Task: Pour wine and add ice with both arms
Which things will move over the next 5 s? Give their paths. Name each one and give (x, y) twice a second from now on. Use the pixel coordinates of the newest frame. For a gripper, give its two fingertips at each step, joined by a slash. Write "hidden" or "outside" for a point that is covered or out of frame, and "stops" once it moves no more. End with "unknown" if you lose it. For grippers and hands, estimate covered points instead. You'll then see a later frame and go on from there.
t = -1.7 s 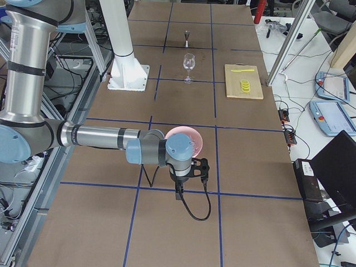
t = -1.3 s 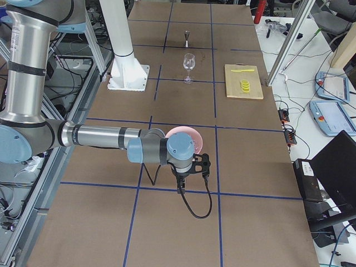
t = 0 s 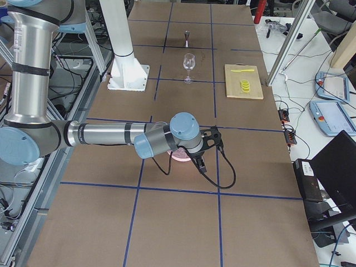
robot's left gripper: outside (207, 2)/(201, 7) (203, 13)/(198, 18) (198, 21)/(194, 27) (191, 27)/(187, 33) (188, 33)/(185, 39) (188, 37)/(185, 43) (188, 40)/(185, 45) stops

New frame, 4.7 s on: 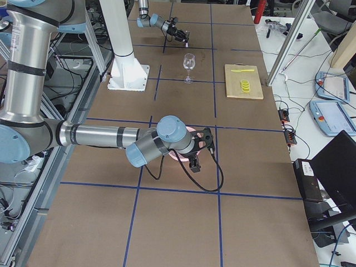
steel jigger: (187, 39) (187, 39) (187, 38) (188, 38) (189, 38) (191, 41) (192, 45) (192, 47) (193, 45) stops
robot's left gripper: (188, 42)/(187, 44) (188, 41)/(187, 44) (188, 41)/(188, 43) (189, 40)/(188, 41) (191, 40)/(190, 41) (194, 45)/(192, 47) (195, 50)/(194, 51) (195, 51)/(194, 53) (197, 48)/(196, 51) stops

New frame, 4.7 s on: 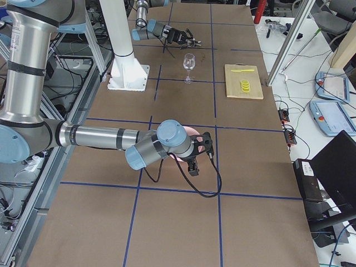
steel jigger: (193, 43) (193, 43) (193, 43) (192, 41) (192, 36) (192, 32) (190, 28) (187, 24) (186, 23) (185, 24) (185, 27)
robot's left gripper: (198, 45)/(197, 48) (197, 45)/(196, 48) (197, 44)/(196, 47) (196, 44)/(195, 47) (196, 41)/(195, 43) (196, 35)/(196, 38) (194, 31)/(194, 34) (190, 26)/(189, 29) (187, 23)/(185, 25) (187, 26)/(185, 28) (187, 31)/(186, 32)
robot's right gripper: (194, 151)/(197, 170) (193, 153)/(196, 173) (193, 154)/(196, 174) (192, 154)/(195, 174) stops

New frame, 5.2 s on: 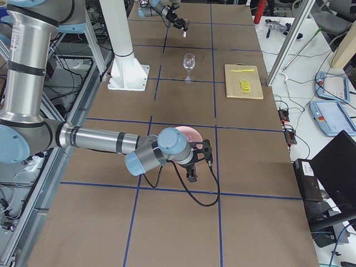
steel jigger: (185, 28) (187, 31) (189, 34) (189, 35) (189, 37) stops
robot's left gripper: (187, 32)/(186, 33) (189, 35)/(188, 35) (190, 37)/(190, 38) (190, 39)/(190, 40) (190, 40)/(190, 41) (191, 41)/(190, 42) (191, 41)/(190, 43) (190, 42)/(190, 43) (191, 41)/(189, 44) (191, 36)/(189, 41) (193, 30)/(190, 35)

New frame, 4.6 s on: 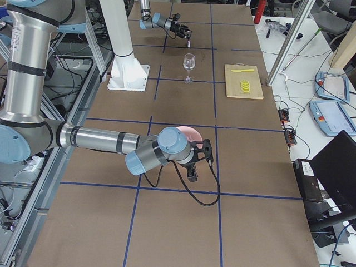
robot's left gripper: (192, 35)/(189, 40) (193, 29)/(191, 34) (202, 23)/(199, 29) (216, 12)/(212, 20) outside/(212, 2) outside outside stops
robot's right gripper: (193, 156)/(196, 176) (193, 156)/(196, 176) (193, 156)/(196, 176) (192, 157)/(195, 176) (192, 157)/(195, 176) (191, 157)/(194, 176) (192, 154)/(195, 173) (192, 137)/(195, 154) (190, 128)/(191, 145) (190, 131)/(189, 146) (189, 139)/(188, 151)

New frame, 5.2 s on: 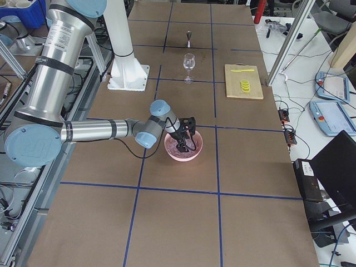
clear ice cube: (186, 151) (186, 146) (186, 140) (189, 124) (192, 104) (192, 84) (189, 65) (190, 54) (190, 54) (190, 55) (189, 57)
robot's right gripper: (188, 139)/(188, 152) (188, 142)/(187, 150) (188, 140)/(188, 144) (191, 119)/(191, 122) (194, 100)/(195, 103) (194, 80)/(195, 83) (188, 62)/(188, 65) (190, 52)/(190, 54) (191, 52)/(191, 54) (190, 54)/(190, 56) (189, 50)/(190, 57)

